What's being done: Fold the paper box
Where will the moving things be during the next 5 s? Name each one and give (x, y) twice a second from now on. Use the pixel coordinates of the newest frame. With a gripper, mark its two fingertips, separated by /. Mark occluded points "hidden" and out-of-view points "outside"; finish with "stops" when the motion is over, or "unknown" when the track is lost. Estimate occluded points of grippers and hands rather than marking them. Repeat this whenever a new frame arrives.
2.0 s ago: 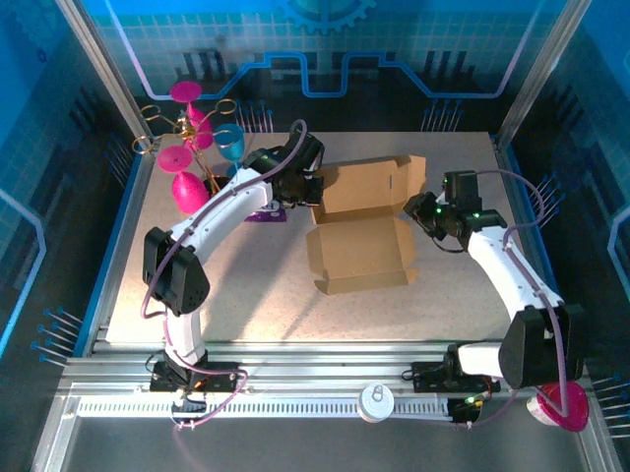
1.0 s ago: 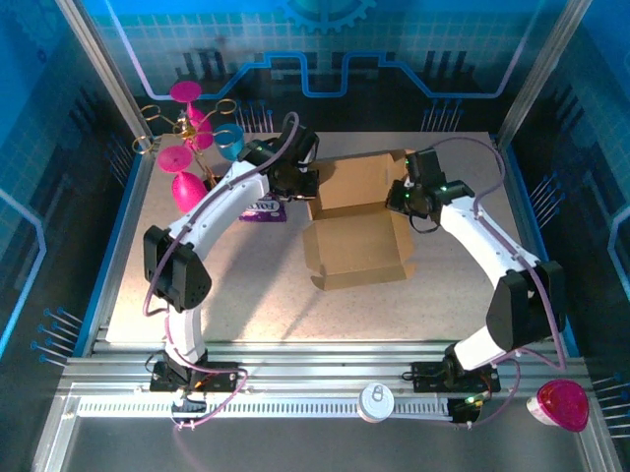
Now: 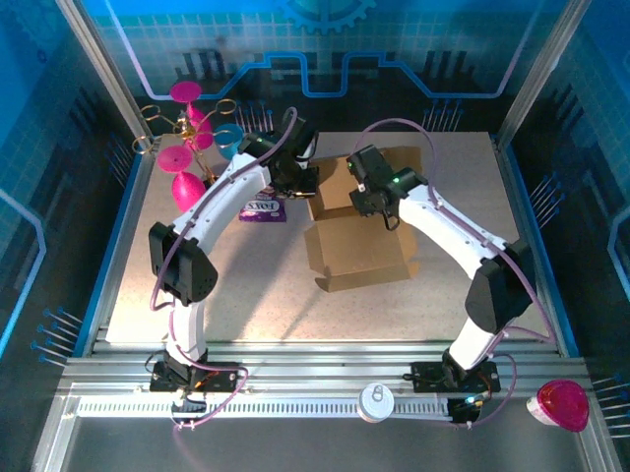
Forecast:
brown cardboard box: (364, 217) (366, 206) (356, 198) (353, 198) (350, 198) (348, 198) (348, 199) (348, 200) (348, 199) (350, 199) (355, 199)
robot's left gripper: (308, 195)/(308, 195) (311, 191)/(311, 191) (303, 183)/(304, 183) (300, 182)/(300, 181) (300, 183)/(300, 183) (300, 182)/(300, 182) (299, 182)/(300, 182) (299, 182)/(299, 182) (298, 182)/(299, 182) (296, 184)/(297, 184) (302, 187)/(303, 187)
robot's right gripper: (364, 201)/(375, 197) (427, 126)/(440, 131) (434, 115)/(435, 120) (401, 130)/(401, 134) (393, 135)/(392, 140) (390, 134)/(389, 138) (376, 144)/(380, 145) (368, 148)/(379, 145) (363, 149)/(379, 143) (365, 148)/(374, 143) (380, 146)/(382, 146)

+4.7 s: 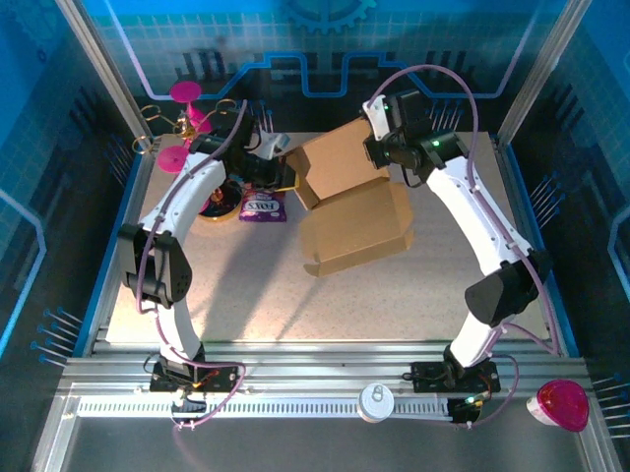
brown cardboard box: (350, 199) (357, 199) (355, 202) (345, 208) (346, 216) (345, 231) (343, 239) (343, 241) (343, 242) stops
robot's left gripper: (298, 185)/(298, 185) (305, 187)/(305, 187) (304, 185)/(305, 185) (297, 192)/(298, 192) (298, 202)/(299, 202) (305, 218)/(305, 218) (307, 234)/(309, 233) (307, 234)/(312, 232) (308, 234)/(312, 233) (310, 237)/(311, 236) (301, 242)/(312, 237)
robot's right gripper: (370, 147)/(377, 144) (383, 148)/(385, 147) (386, 149)/(388, 148) (377, 158)/(379, 157) (374, 165)/(375, 165) (372, 180)/(373, 179) (371, 197)/(372, 197) (371, 203)/(372, 203) stops

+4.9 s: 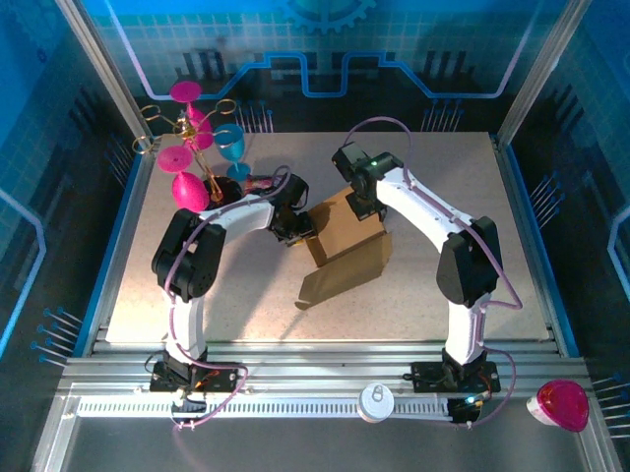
brown cardboard box: (345, 246) (345, 247) (346, 248) (345, 250) (346, 248) (351, 245) (354, 239) (356, 239) (358, 242) (366, 236) (364, 230)
robot's left gripper: (302, 241)/(312, 237) (303, 250)/(315, 243) (307, 250)/(310, 248) (304, 245)/(305, 245) (306, 240)/(306, 240) (302, 241)/(303, 240) (300, 242)/(300, 241) (301, 247)/(302, 247) (305, 250)/(306, 250) (313, 263)/(331, 250) (317, 210)/(329, 200)
robot's right gripper: (372, 207)/(373, 206) (372, 207)/(373, 206) (371, 208)/(372, 208) (370, 207)/(371, 207) (373, 204)/(374, 203) (363, 196)/(371, 191) (372, 182)/(395, 177) (402, 246)/(425, 256) (388, 260)/(400, 266) (405, 233)/(405, 233) (403, 211)/(403, 211)

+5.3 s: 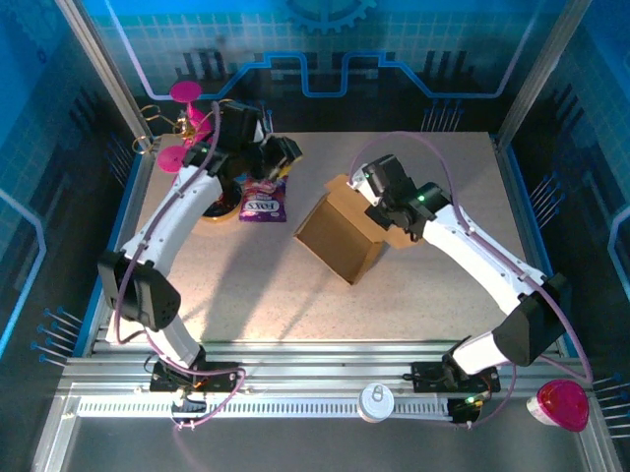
brown cardboard box: (353, 227) (343, 218) (341, 216) (342, 215) (344, 213) (346, 213) (347, 219) (348, 220) (349, 218) stops
robot's left gripper: (291, 167)/(300, 157) (309, 170)/(315, 155) (310, 182)/(315, 166) (317, 192)/(321, 174) (321, 191)/(323, 181) (322, 189)/(322, 189) (319, 196)/(319, 196) (317, 202)/(317, 202) (319, 196)/(319, 196) stops
robot's right gripper: (385, 200)/(385, 200) (370, 190)/(370, 189) (364, 187)/(365, 187) (358, 192)/(359, 191) (357, 193)/(357, 193) (357, 196)/(357, 195) (366, 186)/(387, 171) (405, 189)/(424, 195) (397, 181)/(414, 191) (388, 192)/(404, 204) (395, 191)/(411, 203)

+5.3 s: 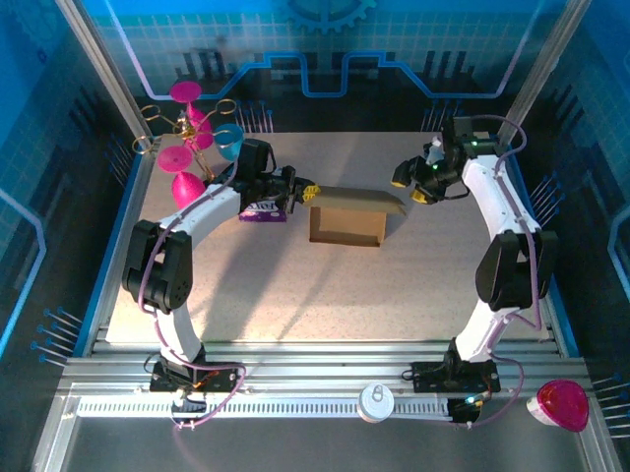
brown cardboard box: (349, 214) (348, 215) (346, 215) (344, 227) (343, 241) (343, 241) (344, 243) (345, 245) (345, 246) stops
robot's left gripper: (319, 193)/(319, 193) (319, 193)/(319, 193) (318, 192)/(318, 192) (313, 214)/(316, 208) (303, 235)/(310, 223) (300, 240)/(307, 232) (298, 247)/(306, 239) (296, 251)/(307, 243) (296, 244)/(310, 234) (302, 249)/(314, 241) (302, 251)/(310, 246)
robot's right gripper: (393, 184)/(409, 196) (381, 195)/(395, 206) (377, 199)/(385, 206) (373, 214)/(382, 219) (372, 222)/(380, 225) (374, 229)/(379, 231) (375, 237)/(381, 238) (377, 237)/(381, 238) (379, 240)/(382, 240) (376, 242)/(381, 242) (384, 227)/(399, 233)

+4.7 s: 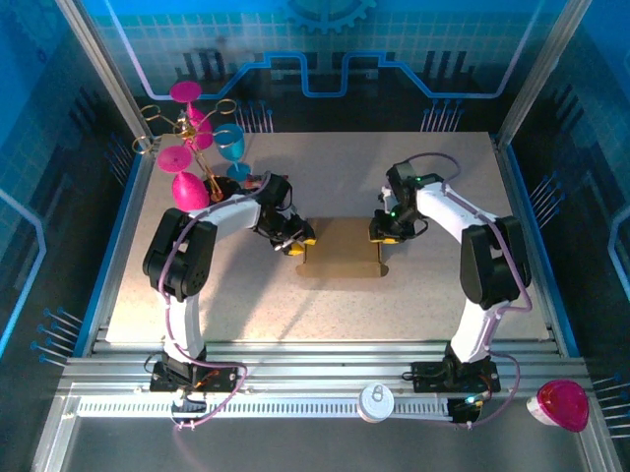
brown cardboard box: (342, 248) (339, 246) (337, 245) (336, 242) (336, 237) (338, 229) (340, 221) (343, 212) (339, 217) (329, 230) (315, 248)
robot's left gripper: (303, 251)/(313, 244) (301, 251)/(307, 246) (298, 252)/(303, 248) (298, 251)/(302, 247) (295, 246)/(302, 240) (281, 219)/(292, 197) (297, 222)/(305, 196) (314, 224)/(317, 200) (317, 223)/(318, 210) (302, 233)/(301, 219) (282, 264)/(281, 250)
robot's right gripper: (374, 240)/(383, 241) (380, 234)/(392, 242) (360, 238)/(370, 249) (346, 234)/(353, 244) (344, 232)/(349, 239) (362, 204)/(364, 216) (363, 208)/(363, 221) (359, 209)/(359, 223) (358, 212)/(358, 229) (379, 195)/(386, 214) (374, 223)/(380, 221)

